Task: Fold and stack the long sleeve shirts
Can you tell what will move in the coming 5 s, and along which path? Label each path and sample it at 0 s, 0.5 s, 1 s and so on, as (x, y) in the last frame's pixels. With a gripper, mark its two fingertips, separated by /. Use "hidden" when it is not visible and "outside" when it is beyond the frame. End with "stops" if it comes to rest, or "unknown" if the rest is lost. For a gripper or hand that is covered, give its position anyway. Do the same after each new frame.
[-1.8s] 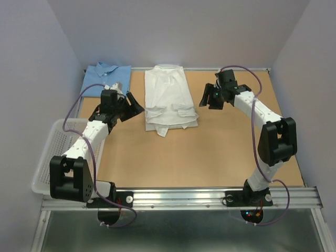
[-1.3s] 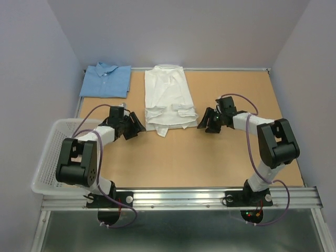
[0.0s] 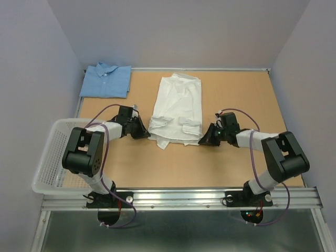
white long sleeve shirt: (177, 110) (181, 117) stops
robot's left gripper: (149, 135)/(149, 135) (147, 137)/(147, 137) (137, 130)/(146, 126) (137, 142)/(146, 138) (142, 139)/(148, 135) (145, 136)/(147, 135) stops
robot's right gripper: (199, 143)/(199, 143) (194, 157)/(199, 157) (183, 143)/(191, 135) (176, 148)/(181, 137) (177, 145)/(181, 135) (177, 146)/(181, 135) (177, 147)/(183, 132) (183, 142)/(189, 128) (189, 120)/(199, 109) (168, 121)/(177, 109) (153, 149)/(159, 141)

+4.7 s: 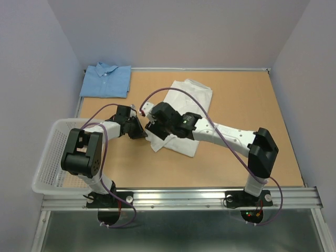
robot's left gripper: (147, 136)/(147, 136) (147, 136)/(147, 136) (147, 137)/(147, 137) (147, 137)/(147, 137) (147, 137)/(147, 137) (147, 137)/(147, 137) (138, 132)/(149, 128) (162, 124)/(170, 123) (167, 131)/(173, 130) (166, 115)/(173, 114) (164, 119)/(168, 117)
robot's right gripper: (159, 130)/(165, 120) (153, 151)/(158, 145) (155, 152)/(158, 148) (156, 147)/(156, 147) (171, 126)/(171, 126) (183, 109)/(185, 108) (188, 106)/(197, 104) (176, 122)/(183, 124) (198, 119)/(202, 123) (201, 105)/(205, 109) (187, 113)/(191, 117)

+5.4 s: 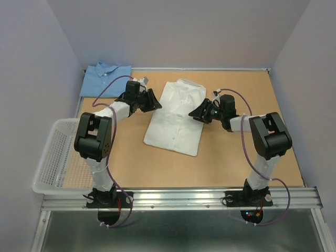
white long sleeve shirt: (177, 118) (177, 118) (177, 118) (176, 118) (176, 118) (176, 118) (176, 117) (179, 121) (182, 127) stops
robot's left gripper: (157, 108)/(162, 107) (159, 112)/(163, 111) (156, 121)/(159, 119) (150, 120)/(157, 117) (152, 142)/(156, 141) (144, 141)/(150, 137) (149, 128)/(156, 126) (152, 120)/(159, 118) (144, 108)/(157, 106) (141, 144)/(152, 138) (137, 145)/(147, 137)
robot's right gripper: (188, 114)/(192, 117) (166, 102)/(169, 104) (174, 113)/(178, 116) (178, 115)/(182, 117) (180, 152)/(184, 153) (185, 139)/(191, 139) (186, 125)/(193, 123) (171, 152)/(178, 147) (165, 152)/(172, 148) (186, 122)/(194, 120) (165, 150)/(172, 144)

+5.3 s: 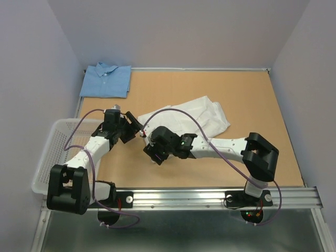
white long sleeve shirt: (182, 127) (182, 127) (184, 124) (185, 122) (184, 123) (183, 125) (181, 126) (178, 127) (174, 129) (171, 128) (169, 126)
robot's left gripper: (135, 136)/(144, 128) (134, 136)/(144, 129) (134, 137)/(144, 129) (137, 139)/(146, 131) (149, 142)/(157, 133) (150, 139)/(155, 132) (150, 137)/(150, 137) (145, 130)/(145, 129) (143, 129)/(143, 128) (142, 125)/(143, 125) (143, 120)/(143, 120)
robot's right gripper: (153, 158)/(159, 149) (151, 163)/(156, 153) (157, 154)/(157, 154) (160, 145)/(160, 145) (154, 143)/(154, 143) (155, 147)/(155, 147) (155, 144)/(162, 140) (179, 119)/(180, 119) (174, 128)/(175, 128) (172, 135)/(173, 135) (171, 140)/(172, 140)

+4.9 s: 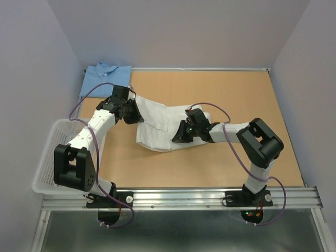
white long sleeve shirt: (170, 126) (169, 126) (170, 125) (177, 124) (180, 122) (179, 123) (181, 125) (183, 127) (185, 127) stops
robot's left gripper: (143, 121)/(143, 121) (143, 120)/(143, 120) (146, 117)/(146, 117) (162, 116)/(162, 116) (171, 114)/(171, 114) (169, 113)/(169, 113) (171, 111)/(171, 111) (183, 122)/(183, 122) (194, 123)/(195, 123) (198, 123)/(198, 123) (199, 123)/(199, 123)
robot's right gripper: (172, 141)/(172, 141) (166, 138)/(167, 138) (162, 141)/(163, 141) (160, 140)/(161, 140) (158, 138)/(159, 138) (158, 136)/(161, 137) (178, 122)/(183, 123) (202, 124)/(209, 127) (204, 132)/(210, 135) (202, 136)/(207, 139) (202, 136)/(207, 139)

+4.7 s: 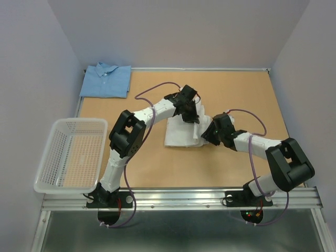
robot's left gripper: (199, 123)/(199, 123) (198, 123)/(202, 121) (196, 109)/(206, 106) (173, 116)/(182, 115) (175, 126)/(183, 125) (173, 107)/(180, 106) (177, 101)/(183, 100) (177, 103)/(183, 102) (184, 98)/(189, 97) (183, 105)/(187, 103) (168, 118)/(172, 116)
robot's right gripper: (202, 136)/(206, 139) (202, 136)/(207, 139) (211, 129)/(217, 132) (192, 117)/(197, 120) (199, 147)/(202, 150) (194, 110)/(197, 112) (192, 97)/(195, 100) (205, 107)/(207, 111) (204, 99)/(206, 102) (196, 108)/(198, 111) (198, 107)/(201, 110)

